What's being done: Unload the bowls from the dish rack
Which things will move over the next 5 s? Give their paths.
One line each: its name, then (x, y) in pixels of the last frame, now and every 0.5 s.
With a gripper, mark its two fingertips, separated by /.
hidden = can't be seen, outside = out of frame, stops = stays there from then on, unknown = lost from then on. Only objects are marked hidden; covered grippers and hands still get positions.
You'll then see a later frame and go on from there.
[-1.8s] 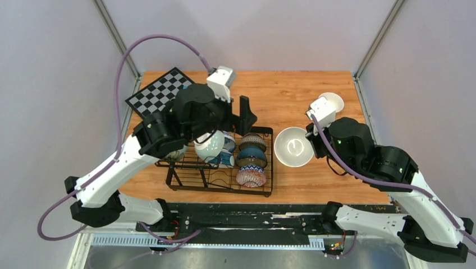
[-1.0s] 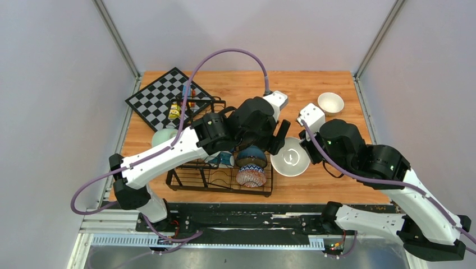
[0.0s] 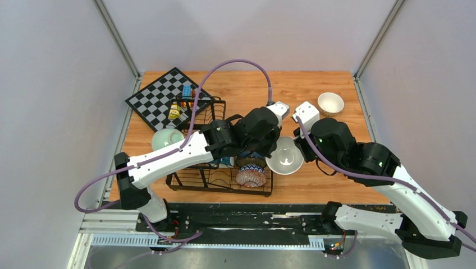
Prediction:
white bowl: (285, 155) (284, 149) (285, 142) (285, 141) (284, 143) (300, 135) (323, 111) (330, 101) (336, 94) stops
robot's left gripper: (275, 147)/(276, 147) (271, 142)/(272, 142) (272, 139)/(273, 139) (270, 139)/(271, 139) (268, 139)/(274, 139) (262, 122)/(288, 125) (221, 113)/(245, 120) (206, 121)/(230, 127) (209, 121)/(234, 128) (212, 121)/(237, 128) (213, 122)/(238, 128)
robot's right gripper: (296, 142)/(297, 141) (297, 141)/(315, 136) (296, 135)/(311, 134) (297, 137)/(303, 137) (298, 137)/(299, 137) (311, 135)/(312, 135) (335, 119)/(336, 120) (347, 108)/(348, 109) (343, 103)/(343, 104) stops

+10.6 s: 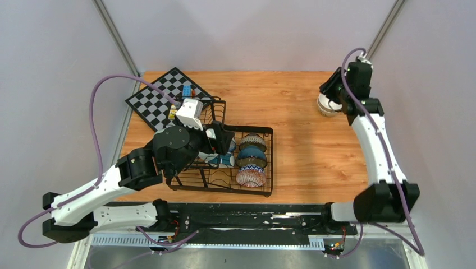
pale green bowl: (170, 144) (170, 144) (170, 144) (170, 144) (170, 144) (170, 144) (170, 144) (172, 144) (186, 141) (202, 136) (205, 134)
black wire dish rack: (219, 153) (219, 153) (219, 153) (219, 153) (219, 153) (219, 153) (219, 153) (221, 152) (231, 148) (246, 142) (248, 141)
robot's left gripper: (209, 126)/(233, 131) (196, 109)/(224, 113) (164, 123)/(189, 121) (141, 139)/(163, 133) (139, 123)/(166, 118) (157, 110)/(185, 108) (164, 109)/(192, 110) (172, 112)/(199, 115) (175, 114)/(202, 117) (184, 115)/(210, 119) (186, 114)/(211, 116)
robot's right gripper: (322, 87)/(329, 91) (291, 135)/(300, 136) (265, 144)/(269, 143) (245, 147)/(247, 144) (248, 150)/(250, 146) (267, 149)/(275, 149) (272, 151)/(280, 151) (272, 147)/(273, 147) (282, 141)/(283, 141) (297, 136)/(298, 137) (298, 134)/(307, 138)

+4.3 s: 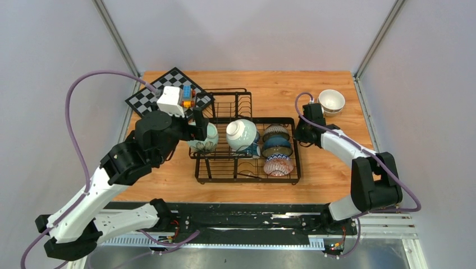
robot's left gripper: (181, 114)/(208, 118) (186, 114)/(212, 117) (182, 124)/(205, 125) (177, 118)/(197, 116) (171, 105)/(187, 100) (184, 131)/(193, 124) (189, 134)/(195, 128) (194, 135)/(198, 130) (196, 134)/(198, 130) (198, 133)/(199, 130) (200, 132)/(200, 130)
robot's right gripper: (295, 137)/(296, 137) (297, 136)/(303, 138) (302, 130)/(312, 134) (294, 130)/(301, 132) (284, 140)/(291, 141) (279, 142)/(286, 141) stops

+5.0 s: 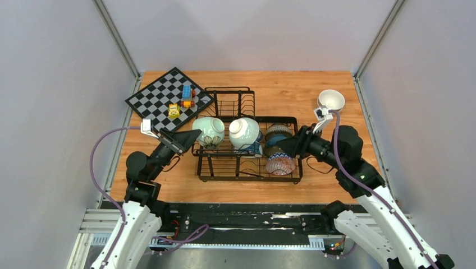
pale green bowl: (207, 132) (209, 132) (209, 132) (208, 131) (207, 128) (207, 123) (206, 103) (215, 80) (241, 104) (261, 145) (272, 171)
robot's left gripper: (200, 132)/(200, 130) (201, 131)/(201, 130) (201, 131)/(201, 129) (203, 128)/(203, 127) (205, 125)/(204, 124) (206, 122)/(206, 121) (205, 102)/(204, 102) (212, 73)/(212, 73) (249, 118)/(250, 120) (261, 160)/(261, 161) (265, 185)/(263, 186)
robot's right gripper: (277, 142)/(283, 140) (243, 128)/(253, 122) (217, 125)/(226, 119) (209, 125)/(216, 122) (208, 126)/(214, 124) (213, 119)/(220, 117) (236, 108)/(243, 104) (279, 116)/(289, 110) (304, 125)/(316, 120) (300, 126)/(310, 119) (300, 147)/(309, 140)

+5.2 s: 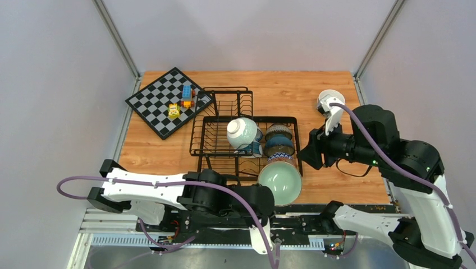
pale green bowl: (280, 184) (285, 192) (285, 195) (286, 194) (288, 185) (299, 166) (317, 155) (334, 143) (338, 137) stops
robot's left gripper: (270, 195)/(269, 196) (275, 203)/(273, 204) (275, 205)/(274, 207) (278, 205)/(276, 206) (288, 194)/(275, 211) (271, 163)/(271, 196) (254, 158)/(265, 188) (242, 155)/(258, 182) (237, 155)/(254, 181) (239, 156)/(256, 182) (241, 157)/(258, 183)
robot's right gripper: (297, 154)/(305, 147) (297, 172)/(304, 165) (298, 182)/(303, 177) (295, 187)/(298, 185) (297, 181)/(297, 181) (315, 146)/(316, 146) (340, 140)/(340, 140) (346, 151)/(346, 151) (342, 149)/(342, 149) (341, 148)/(341, 149) (339, 144)/(342, 152)

